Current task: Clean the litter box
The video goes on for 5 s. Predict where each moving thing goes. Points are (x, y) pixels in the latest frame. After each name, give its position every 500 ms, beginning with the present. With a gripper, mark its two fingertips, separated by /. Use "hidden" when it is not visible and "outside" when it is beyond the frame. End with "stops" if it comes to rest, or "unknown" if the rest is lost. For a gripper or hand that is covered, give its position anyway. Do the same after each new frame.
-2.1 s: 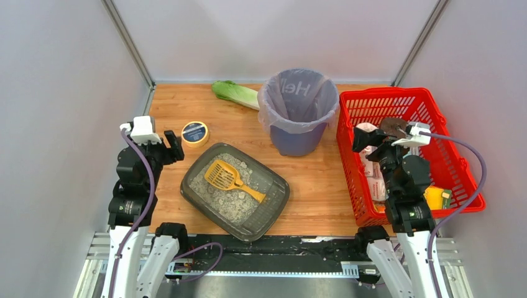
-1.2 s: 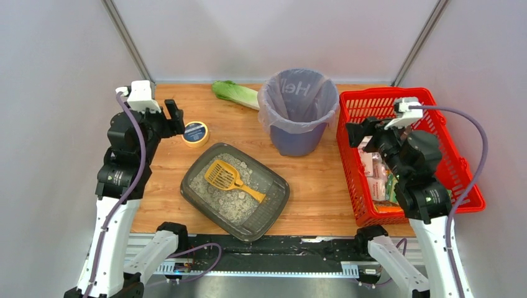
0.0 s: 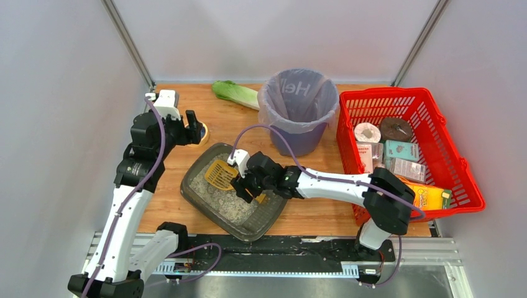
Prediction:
yellow slotted litter scoop: (232, 180) (232, 180) (231, 179) (230, 176) (237, 181) (244, 188) (246, 186) (246, 186) (248, 187) (256, 196) (255, 198)
robot's left gripper: (180, 122)/(201, 124) (188, 122)/(209, 127) (193, 123)/(213, 129) (183, 122)/(205, 127) (181, 122)/(203, 127) (182, 122)/(204, 127) (182, 123)/(204, 127) (182, 123)/(203, 127) (182, 123)/(204, 128) (178, 125)/(201, 129) (178, 125)/(201, 129)
robot's right gripper: (238, 194)/(246, 181) (243, 189)/(249, 181) (243, 190)/(246, 187) (242, 188)/(244, 184) (247, 186)/(250, 183) (255, 196)/(258, 192) (254, 198)/(262, 188) (258, 196)/(261, 192) (260, 194)/(263, 190) (267, 201)/(270, 196) (268, 204)/(270, 199)

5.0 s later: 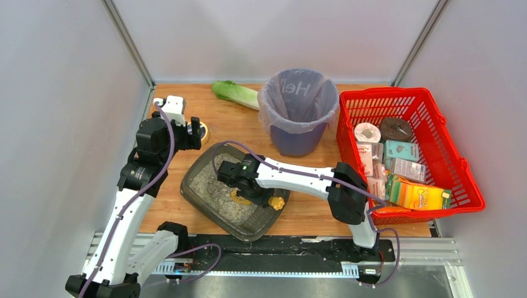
yellow slotted litter scoop: (256, 198) (245, 196) (240, 194) (240, 189) (239, 189) (239, 190) (240, 191) (239, 198) (244, 194) (243, 194) (248, 175)
robot's right gripper: (268, 204)/(270, 199) (257, 200)/(259, 195) (254, 198)/(257, 194) (251, 192)/(254, 188) (251, 195)/(254, 190) (255, 196)/(258, 192) (256, 201)/(259, 197) (257, 206)/(259, 202) (262, 204)/(265, 199) (262, 207)/(265, 201) (267, 187)/(270, 182)

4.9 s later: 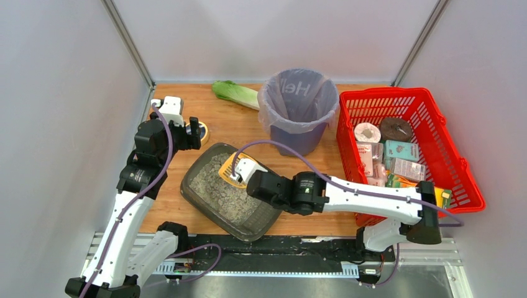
yellow slotted litter scoop: (247, 179) (257, 146) (270, 114) (284, 98) (291, 98) (298, 97) (303, 97) (305, 100) (306, 105) (309, 108) (313, 112)
robot's right gripper: (267, 190)/(270, 185) (276, 160)/(280, 155) (282, 133)/(287, 130) (290, 112)/(295, 110) (290, 112)/(293, 113) (290, 111)/(292, 113) (295, 108)/(296, 111) (298, 111)/(297, 115) (300, 112)/(298, 117) (304, 115)/(301, 119) (306, 120)/(304, 125)

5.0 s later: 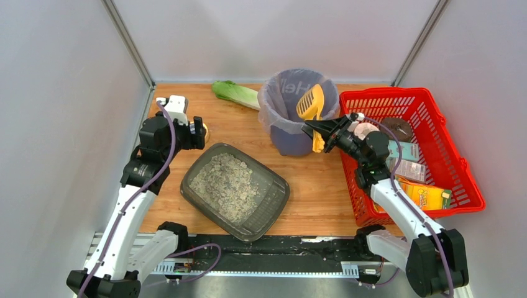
yellow slotted litter scoop: (313, 113) (306, 109) (280, 125) (257, 153) (253, 151) (250, 138) (250, 139) (257, 140) (274, 146) (284, 161) (265, 187)
robot's left gripper: (183, 126)/(205, 129) (189, 122)/(211, 126) (204, 115)/(223, 118) (230, 132)/(241, 134) (241, 144)/(241, 144) (231, 131)/(231, 131) (231, 131)/(231, 131) (231, 137)/(232, 138) (211, 139)/(224, 141) (185, 149)/(204, 150) (184, 158)/(203, 159)
robot's right gripper: (306, 120)/(304, 125) (315, 104)/(316, 107) (285, 145)/(290, 143) (277, 166)/(280, 161) (272, 168)/(280, 153) (295, 151)/(318, 138) (284, 154)/(294, 147) (284, 154)/(286, 153) (299, 156)/(301, 155) (307, 165)/(309, 165) (282, 185)/(284, 185)

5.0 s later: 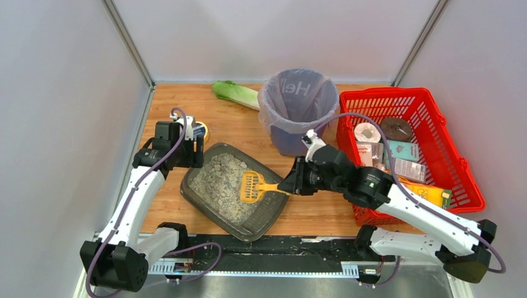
yellow slotted litter scoop: (263, 189) (264, 186) (254, 185) (246, 184) (242, 182) (251, 185) (250, 183) (249, 181) (248, 179) (247, 176) (244, 173)
robot's left gripper: (185, 159)/(203, 160) (189, 165)/(202, 167) (191, 166)/(200, 167) (191, 166)/(200, 167) (187, 166)/(204, 168) (179, 158)/(199, 160) (175, 138)/(196, 139) (165, 125)/(188, 126) (159, 127)/(183, 127) stops
robot's right gripper: (280, 186)/(283, 186) (272, 184)/(275, 184) (264, 183)/(267, 183) (259, 184)/(262, 185) (256, 185)/(258, 187) (269, 190)/(271, 191) (275, 191)/(276, 193) (276, 188)/(277, 190) stops

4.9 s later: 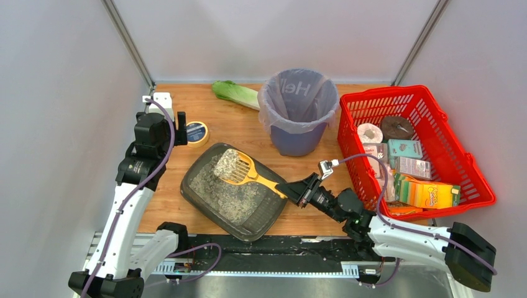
robot's right gripper: (276, 186)/(276, 187) (274, 187)/(273, 188) (271, 188)/(271, 189) stops

